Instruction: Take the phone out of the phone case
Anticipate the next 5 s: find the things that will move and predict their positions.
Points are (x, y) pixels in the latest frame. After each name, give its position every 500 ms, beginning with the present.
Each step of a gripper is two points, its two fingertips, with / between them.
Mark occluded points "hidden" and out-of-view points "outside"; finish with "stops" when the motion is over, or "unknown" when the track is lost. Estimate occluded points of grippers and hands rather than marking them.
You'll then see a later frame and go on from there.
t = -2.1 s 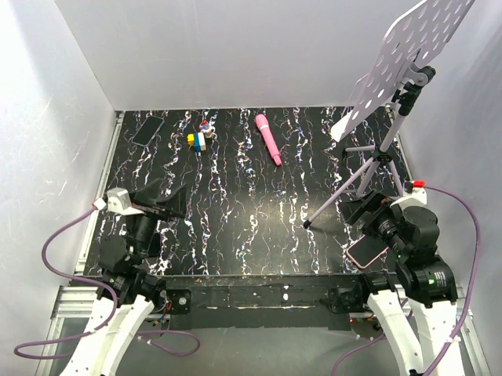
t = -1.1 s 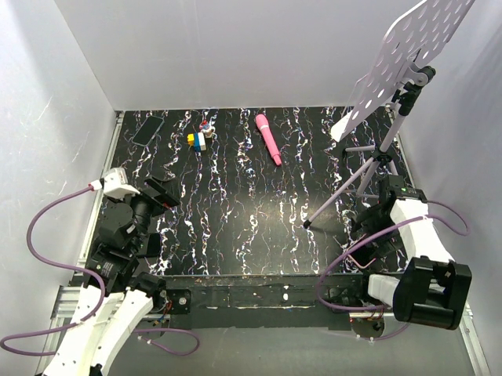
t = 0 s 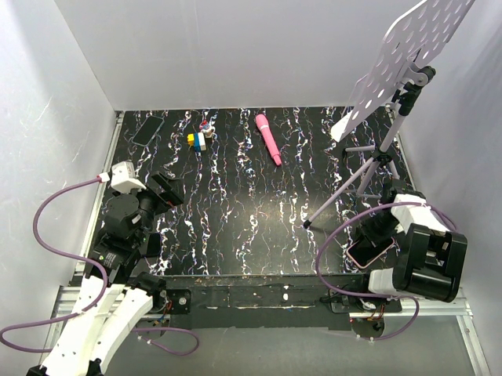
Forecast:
black smartphone: (370, 248) (370, 248) (370, 248) (371, 248) (371, 248) (368, 245) (366, 242) (364, 243) (355, 239) (343, 230) (321, 226)
pink phone case: (370, 248) (370, 248) (370, 248) (371, 248) (371, 248) (368, 245) (366, 242) (364, 243) (355, 239) (343, 230) (321, 226)
robot's left gripper: (154, 187)/(180, 178) (154, 187)/(180, 177) (154, 190)/(181, 183) (152, 191)/(181, 186) (149, 191)/(178, 186) (150, 192)/(180, 188) (149, 191)/(179, 187) (149, 191)/(179, 187) (151, 195)/(180, 189) (173, 201)/(200, 196) (215, 205)/(235, 202)
robot's right gripper: (356, 243)/(358, 246) (353, 237)/(362, 250) (365, 235)/(379, 255) (362, 232)/(376, 254) (368, 232)/(381, 255) (363, 231)/(376, 255) (359, 229)/(370, 252) (355, 232)/(364, 253) (360, 234)/(368, 255) (341, 219)/(357, 234) (317, 228)/(336, 233)

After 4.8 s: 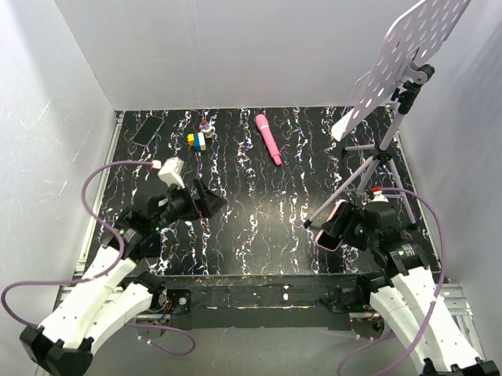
black smartphone: (334, 226) (296, 224) (261, 215) (253, 218) (254, 212) (258, 209) (259, 212) (255, 213) stops
pink phone case: (334, 226) (296, 224) (261, 215) (253, 218) (254, 212) (258, 209) (259, 212) (255, 213) stops
robot's left gripper: (204, 203)/(225, 200) (234, 206)/(249, 203) (243, 208)/(254, 205) (253, 205)/(256, 204) (254, 203)/(255, 202) (258, 197)/(259, 197) (261, 199)/(261, 199) (258, 200)/(258, 200) (262, 199)/(262, 199) stops
robot's right gripper: (324, 226)/(342, 234) (281, 232)/(300, 230) (247, 222)/(264, 218) (241, 224)/(260, 220) (245, 223)/(265, 218) (257, 239)/(274, 233) (255, 236)/(259, 234) (255, 234)/(255, 234) (253, 233)/(255, 232) (256, 245)/(257, 241) (255, 244)/(255, 243)

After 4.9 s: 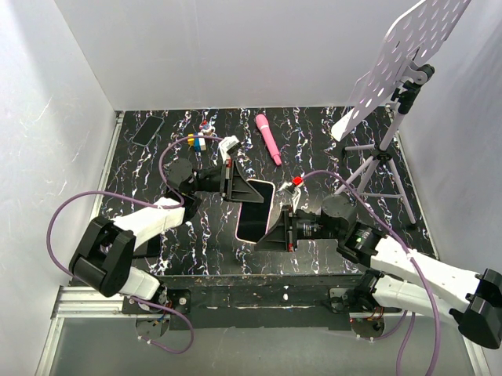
black smartphone: (255, 211) (246, 212) (244, 211) (244, 204) (244, 200) (243, 202) (241, 203) (240, 208) (241, 211) (247, 219) (253, 221)
pink phone case: (255, 211) (246, 212) (244, 211) (244, 204) (244, 200) (243, 202) (241, 203) (240, 208) (241, 211) (247, 219) (253, 221)
robot's left gripper: (265, 200)/(265, 199) (256, 200)/(255, 200) (258, 197)/(257, 195) (259, 190)/(257, 188) (263, 188)/(262, 185) (255, 189)/(254, 187) (251, 185)/(251, 183) (251, 189)/(251, 188) (252, 193)/(252, 192) (250, 207)/(253, 205) (252, 215)/(252, 215)
robot's right gripper: (255, 244)/(255, 244) (246, 246)/(247, 244) (245, 241)/(247, 238) (247, 233)/(250, 228) (259, 216)/(260, 213) (263, 240)/(273, 236) (259, 219)/(267, 218) (248, 214)/(251, 214) (247, 211)/(247, 211) (256, 216)/(256, 216) (255, 225)/(256, 225)

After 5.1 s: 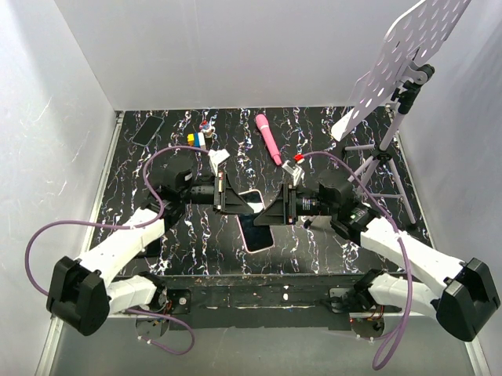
black smartphone: (254, 221) (255, 204) (257, 187) (258, 172) (258, 173) (257, 175) (256, 176) (255, 178) (253, 182) (251, 191) (250, 191)
pink phone case: (254, 221) (255, 204) (257, 187) (258, 172) (258, 173) (257, 175) (256, 176) (255, 178) (253, 182) (251, 191) (250, 191)
robot's left gripper: (253, 211)/(254, 210) (251, 175)/(251, 174) (249, 165)/(249, 164) (250, 166)/(250, 165) (252, 169)/(252, 168) (251, 169)/(251, 167) (250, 166)/(249, 164) (254, 171)/(253, 170) (251, 171)/(251, 170) (250, 182)/(250, 181) (250, 181)/(250, 180)
robot's right gripper: (254, 221)/(258, 220) (264, 211)/(265, 211) (268, 200)/(268, 202) (264, 199)/(265, 200) (264, 198)/(264, 198) (259, 203)/(259, 203) (248, 207)/(248, 207) (259, 216)/(259, 216) (272, 217)/(275, 216) (273, 205)/(276, 206) (270, 208)/(273, 210)

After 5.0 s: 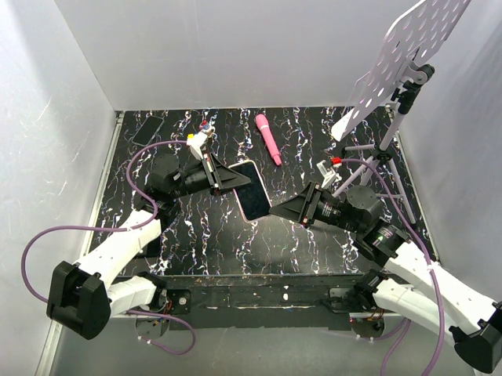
black smartphone: (250, 191) (250, 188) (261, 195) (275, 193) (283, 191) (283, 193) (282, 195) (283, 195) (256, 183) (229, 170) (236, 168)
pink phone case: (250, 191) (250, 188) (261, 195) (275, 193) (283, 191) (283, 193) (282, 195) (240, 195) (198, 192) (181, 194) (200, 203)
robot's left gripper: (250, 181)/(250, 180) (251, 178)/(251, 177) (260, 189)/(261, 187) (252, 199)/(256, 197) (264, 215)/(267, 213) (269, 217)/(271, 216) (274, 212)/(275, 211) (233, 206)/(235, 205) (184, 207)/(186, 206) (170, 207)/(172, 207) (183, 209)/(185, 209)
robot's right gripper: (270, 208)/(273, 209) (263, 208)/(266, 210) (261, 215)/(261, 215) (277, 210)/(277, 210) (280, 208)/(280, 208) (279, 208)/(279, 208) (279, 209)/(279, 209) (282, 215)/(282, 215) (257, 209)/(257, 209) (231, 181)/(231, 181) (245, 175)/(246, 175)

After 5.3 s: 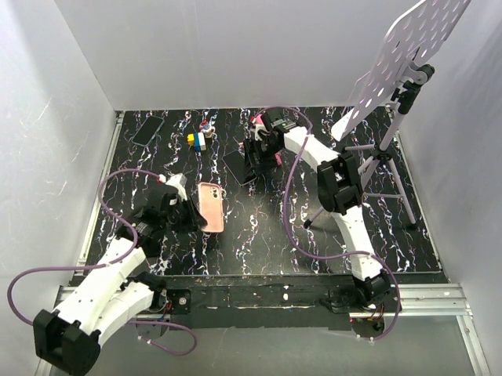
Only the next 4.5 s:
pink phone case: (210, 208) (248, 242) (261, 243) stops
phone in black case: (141, 245) (141, 245) (141, 245) (141, 245) (141, 245) (141, 245) (141, 245) (141, 245) (141, 245) (157, 236)
robot's left gripper: (203, 222)/(205, 222) (236, 256)/(238, 256) (235, 248)/(255, 245) (156, 228)/(176, 207) (126, 255)/(132, 229) (126, 255)/(130, 229) (127, 256)/(130, 230) (128, 261)/(132, 235) (131, 258)/(135, 234) (136, 249)/(143, 231)
robot's right gripper: (245, 173)/(258, 172) (250, 184)/(266, 179) (252, 192)/(269, 188) (248, 201)/(265, 197) (252, 206)/(269, 202) (251, 210)/(268, 205) (250, 212)/(267, 207) (249, 212)/(266, 207) (249, 216)/(266, 212) (258, 215)/(275, 211)

